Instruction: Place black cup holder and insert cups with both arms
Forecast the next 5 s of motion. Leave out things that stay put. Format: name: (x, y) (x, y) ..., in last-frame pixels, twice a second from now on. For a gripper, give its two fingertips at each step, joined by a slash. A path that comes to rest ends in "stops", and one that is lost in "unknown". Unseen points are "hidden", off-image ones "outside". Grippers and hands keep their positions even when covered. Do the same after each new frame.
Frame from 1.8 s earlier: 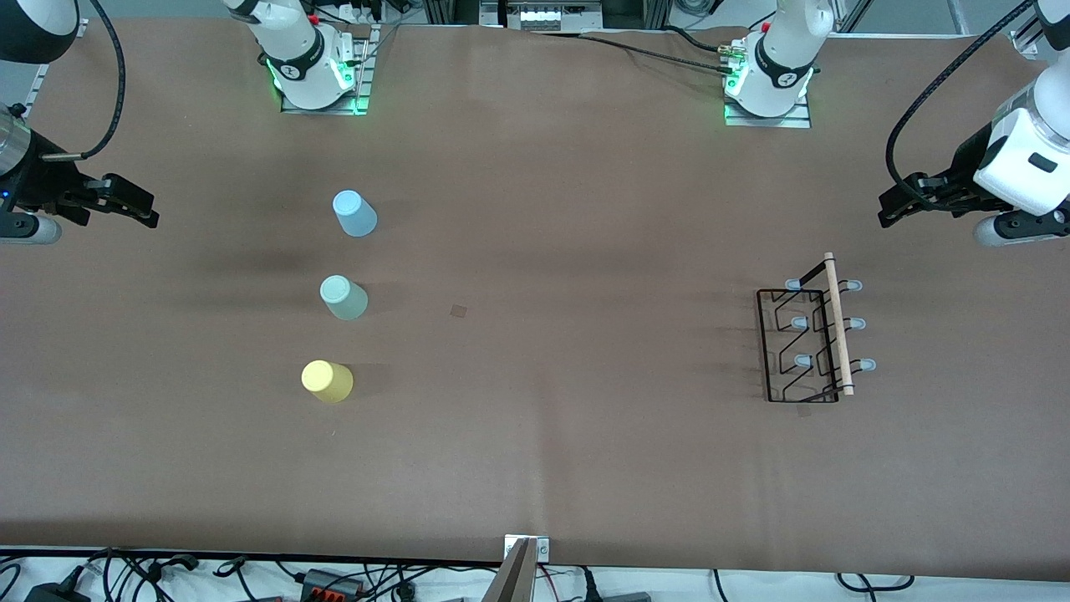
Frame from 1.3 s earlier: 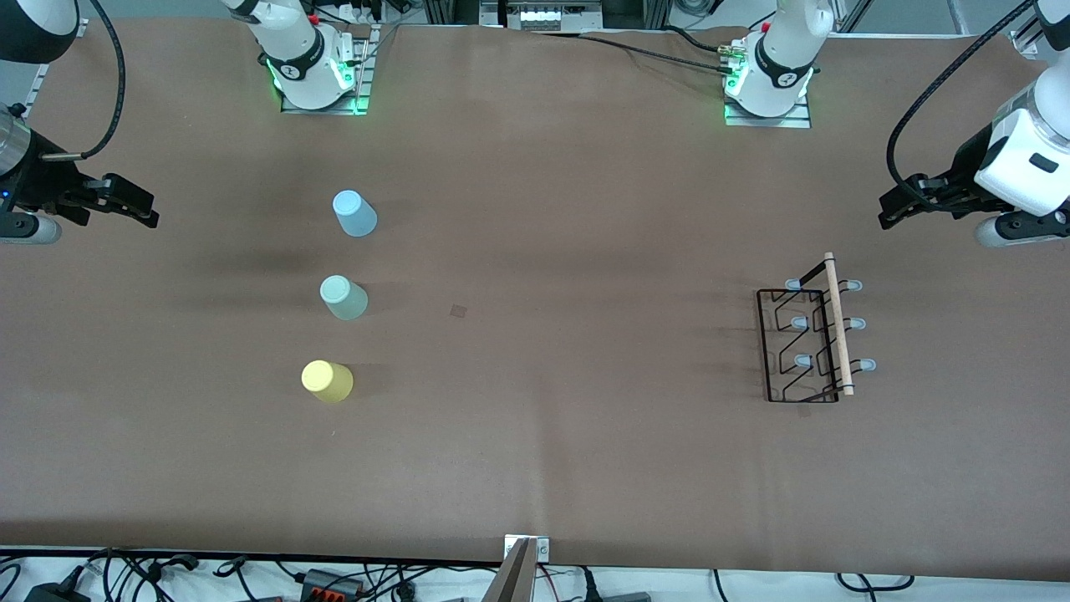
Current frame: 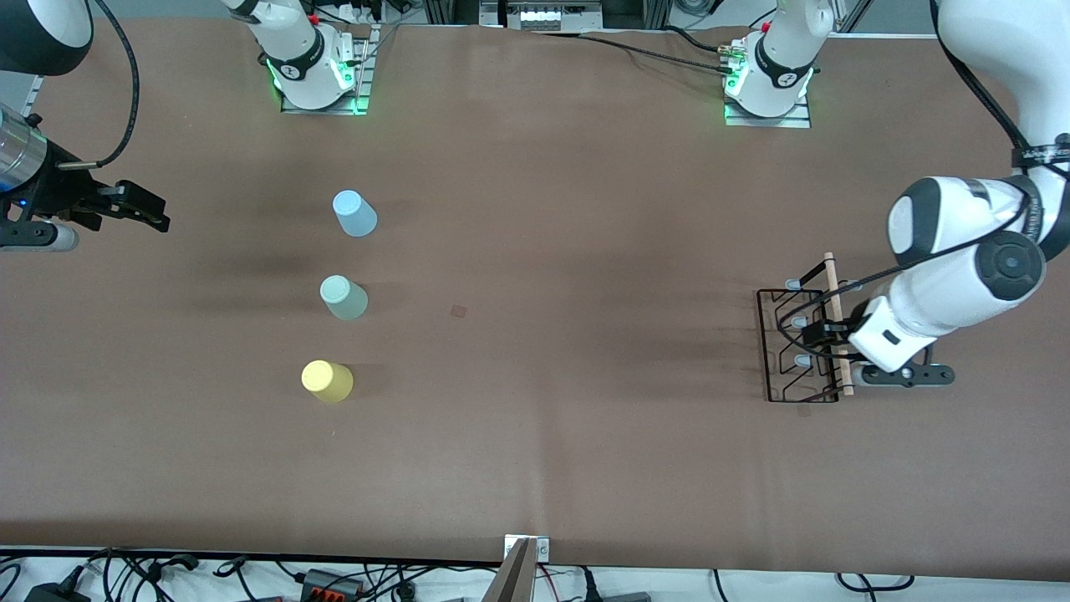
black wire cup holder with wooden handle: (811, 338) (812, 338) (814, 338) (808, 339) (700, 318) (606, 311) (553, 311) stops
pale green cup: (344, 298) (344, 298) (344, 298) (344, 298) (344, 298) (344, 298) (344, 298) (345, 297) (347, 297) (349, 296) (398, 280)
robot's left gripper: (809, 345)/(860, 345) (814, 325)/(862, 325) (828, 322)/(849, 322) (827, 324)/(835, 324) (721, 295)/(731, 297) (596, 278)/(605, 280) (555, 286)/(564, 287) (536, 288)/(544, 289) (532, 292)/(546, 293) (544, 316)/(591, 315) (691, 327)/(750, 316)
robot's right gripper: (102, 225)/(164, 227) (102, 225)/(164, 227) (101, 226)/(164, 228) (133, 241)/(191, 241) (234, 279)/(285, 279) (292, 286)/(338, 284) (304, 287)/(348, 287) (310, 287)/(353, 287) (322, 287)/(352, 288) (309, 289)/(341, 291) (372, 265)/(405, 271)

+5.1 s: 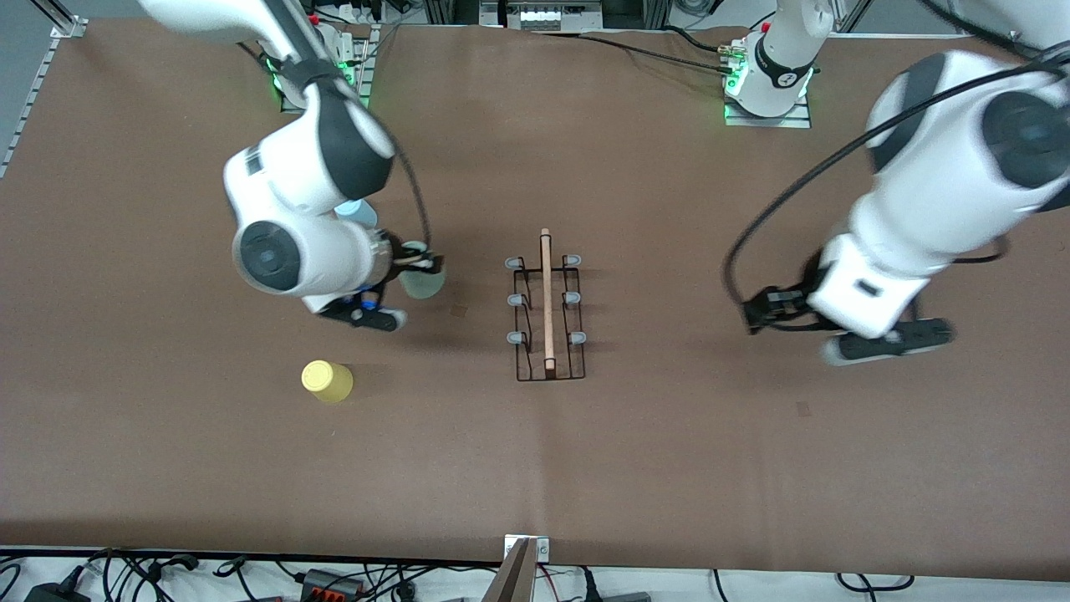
pale green cup: (420, 273) (502, 256) (515, 260) (522, 271) stops
yellow cup: (328, 381) (328, 381) (328, 381) (328, 381) (328, 381) (328, 381) (328, 381) (327, 381) (354, 374) (418, 358) (481, 343)
robot's left gripper: (743, 327)/(804, 317) (875, 312)/(942, 307) (921, 238)/(996, 233) (910, 235)/(973, 226) (901, 213)/(965, 205) (881, 220)/(945, 215) (864, 226)/(928, 223) (908, 240)/(974, 232) stops
robot's right gripper: (396, 255)/(429, 262) (486, 232)/(518, 245) (499, 238)/(529, 252) (501, 245)/(538, 264) (439, 284)/(477, 313) (329, 357)/(372, 379) (279, 377)/(326, 382) (293, 378)/(337, 381) (307, 380)/(338, 381) (357, 367)/(393, 365) (454, 335)/(490, 337)

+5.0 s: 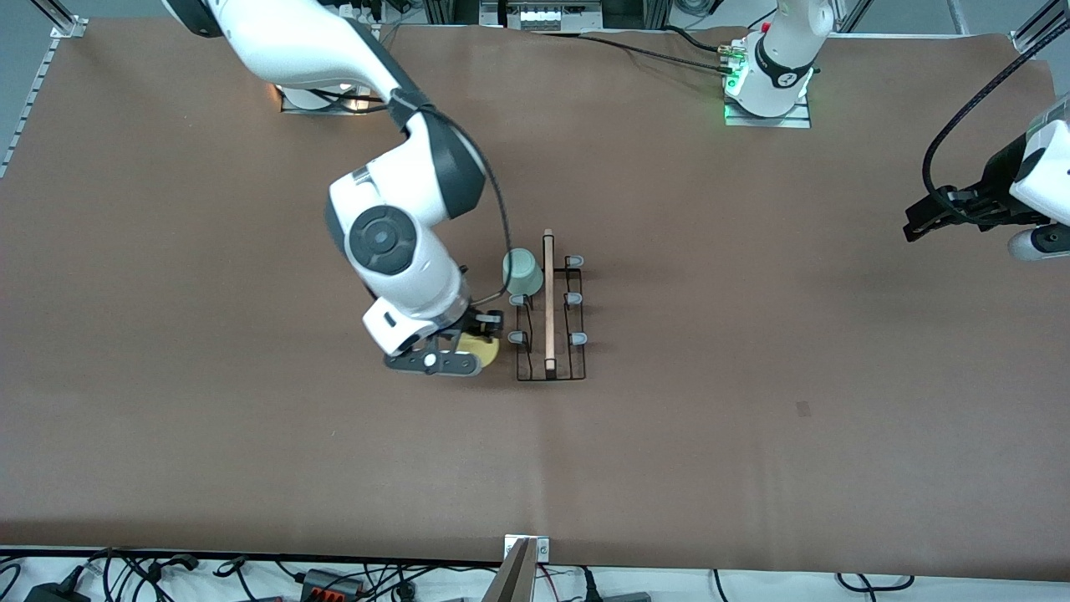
yellow cup: (478, 343) (513, 339) (522, 340) stops
robot's right gripper: (450, 336)/(486, 338) (490, 327)/(525, 332) (499, 331)/(533, 336) (487, 333)/(536, 341) (374, 339)/(428, 346) (242, 329)/(302, 337) (118, 318)/(179, 326) (75, 294)/(138, 297) (86, 271)/(148, 274) (99, 243)/(159, 245) (102, 245)/(163, 246)

